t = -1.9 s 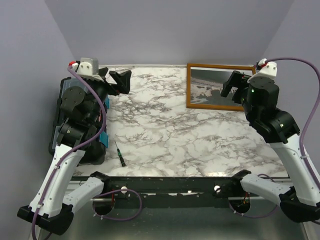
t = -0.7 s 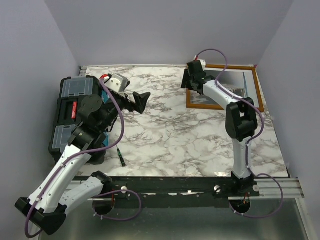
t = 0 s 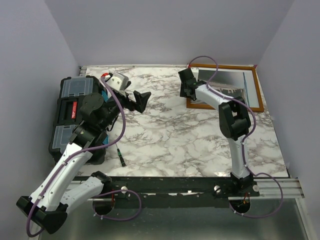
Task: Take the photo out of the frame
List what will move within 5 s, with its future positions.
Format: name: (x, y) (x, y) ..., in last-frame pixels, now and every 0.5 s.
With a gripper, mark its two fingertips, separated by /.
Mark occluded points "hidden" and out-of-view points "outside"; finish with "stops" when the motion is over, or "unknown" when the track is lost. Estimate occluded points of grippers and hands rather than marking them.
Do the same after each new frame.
wooden picture frame: (223, 87) (222, 89) (219, 95) (212, 100) (200, 104) (192, 104) (189, 103) (186, 102) stops
robot's left gripper: (131, 82)/(150, 92) (133, 83)/(152, 92) (145, 90)/(161, 92) (156, 105)/(165, 99) (162, 111)/(169, 104) (164, 112)/(169, 108) (164, 112)/(166, 110) (159, 108)/(161, 106) (157, 109)/(160, 107) (158, 109)/(160, 106) (156, 107)/(161, 103)
robot's right gripper: (184, 95)/(192, 96) (186, 100)/(189, 100) (185, 113)/(188, 113) (182, 116)/(185, 116) (170, 120)/(173, 120) (164, 121)/(167, 121) (159, 119)/(171, 119) (163, 140)/(178, 127) (170, 134)/(179, 123) (172, 124)/(179, 117) (172, 121)/(175, 118)

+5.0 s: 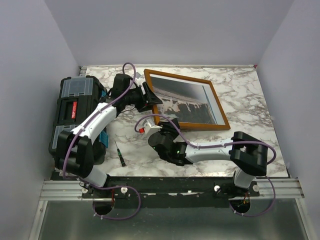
wooden picture frame: (186, 101) (186, 97) (170, 87) (170, 78) (180, 87) (191, 93) (194, 95) (194, 98) (199, 103) (208, 103) (209, 103)
robot's left gripper: (155, 107)/(162, 102) (131, 88)/(146, 85) (104, 82)/(123, 78) (103, 83)/(122, 79) (104, 83)/(123, 79) (107, 83)/(125, 80) (110, 84)/(128, 80) (111, 84)/(128, 80) (113, 84)/(130, 81) (115, 84)/(131, 81) (116, 84)/(132, 81)
robot's right gripper: (172, 121)/(175, 118) (172, 115)/(175, 113) (162, 101)/(167, 99) (169, 85)/(175, 85) (194, 94)/(198, 95) (214, 106)/(216, 109) (218, 110)/(219, 113) (219, 114)/(220, 117) (225, 120)/(225, 123) (235, 119)/(235, 123) (241, 115)/(243, 129)

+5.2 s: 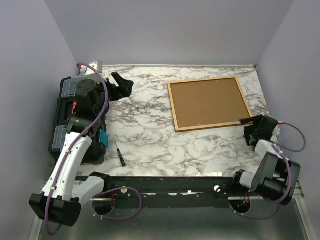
green and black screwdriver: (121, 155) (121, 155) (121, 155) hidden (159, 142) (168, 129) (178, 113) (168, 116) (161, 118) (157, 117) (154, 116)
robot's left gripper: (116, 84)/(132, 81) (115, 84)/(132, 81) (111, 83)/(129, 81) (112, 83)/(129, 81) (114, 84)/(132, 82) (147, 92)/(162, 96) (168, 110)/(177, 108) (169, 111)/(174, 106) (171, 109)/(171, 108) (167, 109)/(168, 108) (164, 107)/(164, 106)
robot's right gripper: (241, 120)/(245, 135) (172, 125)/(186, 127) (123, 163)/(136, 156) (116, 164)/(126, 158) (145, 157)/(146, 157) (180, 126)/(181, 126) (181, 119)/(182, 119) (170, 124)/(171, 124) (163, 126)/(168, 124) (159, 122)/(166, 122) (153, 120)/(158, 120)

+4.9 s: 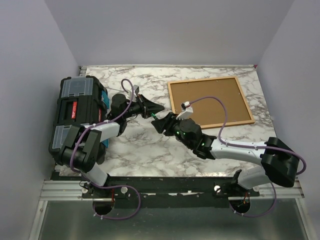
green and black screwdriver: (154, 116) (155, 116) (163, 118) (184, 123) (184, 123) (181, 119) (180, 117) (179, 115) (187, 108) (182, 111) (182, 112)
robot's left gripper: (164, 107)/(164, 106) (164, 106)/(164, 106) (160, 111)/(163, 102) (151, 91)/(161, 88) (148, 95)/(160, 97) (148, 95)/(160, 97) (148, 96)/(160, 97) (151, 98)/(162, 99) (164, 120)/(172, 118) (174, 125)/(179, 123) (172, 126)/(177, 124)
robot's right gripper: (153, 121)/(159, 122) (153, 117)/(156, 117) (166, 120)/(168, 120) (189, 124)/(191, 125) (183, 124)/(185, 125) (181, 119)/(183, 120) (180, 119)/(182, 119) (179, 117)/(182, 117) (188, 108)/(190, 109) (181, 115)/(183, 116) (182, 115)/(184, 115)

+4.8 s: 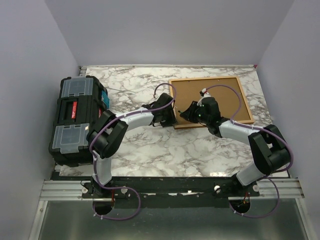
green and black screwdriver: (181, 113) (183, 112) (182, 113) (182, 112) (182, 108) (186, 96) (204, 104) (217, 113) (216, 114) (219, 113) (221, 113)
robot's left gripper: (173, 125)/(177, 123) (173, 126)/(177, 124) (174, 126)/(177, 125) (174, 126)/(176, 125) (174, 125)/(177, 124) (174, 125)/(177, 124) (169, 126)/(180, 123) (182, 125)/(193, 122) (179, 133)/(192, 125) (182, 138)/(187, 126) (181, 135)/(185, 121)
robot's right gripper: (181, 115)/(183, 115) (184, 114)/(186, 115) (182, 116)/(185, 117) (182, 115)/(184, 115) (182, 112)/(184, 113) (183, 95)/(185, 96) (203, 109)/(205, 110) (217, 116)/(220, 117) (214, 115)/(217, 115) (219, 115)/(222, 116) (221, 116)/(224, 116)

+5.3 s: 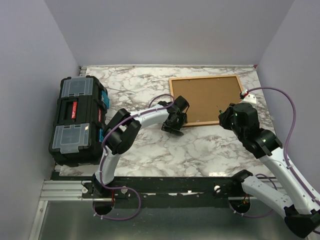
wooden picture frame: (210, 100) (210, 100) (209, 101) (207, 106) (202, 118) (191, 130) (189, 139) stops
green and black screwdriver: (222, 113) (222, 113) (222, 113) (221, 113) (212, 118) (191, 128) (172, 130) (163, 128) (162, 128) (162, 126) (169, 119)
robot's left gripper: (182, 133)/(185, 123) (181, 134)/(185, 122) (179, 134)/(182, 123) (174, 129)/(174, 128) (156, 117)/(157, 116) (155, 108)/(156, 107) (153, 112)/(154, 111) (152, 110)/(153, 110) (152, 110)/(153, 110) (152, 110)/(153, 109) (151, 110)/(157, 107)
robot's right gripper: (221, 116)/(224, 117) (221, 116)/(224, 117) (221, 116)/(224, 117) (221, 116)/(224, 116) (211, 120)/(214, 120) (190, 131)/(193, 130) (173, 132)/(175, 132) (164, 129)/(166, 129) (163, 130)/(165, 130) (163, 127)/(165, 127) (171, 122)/(173, 122)

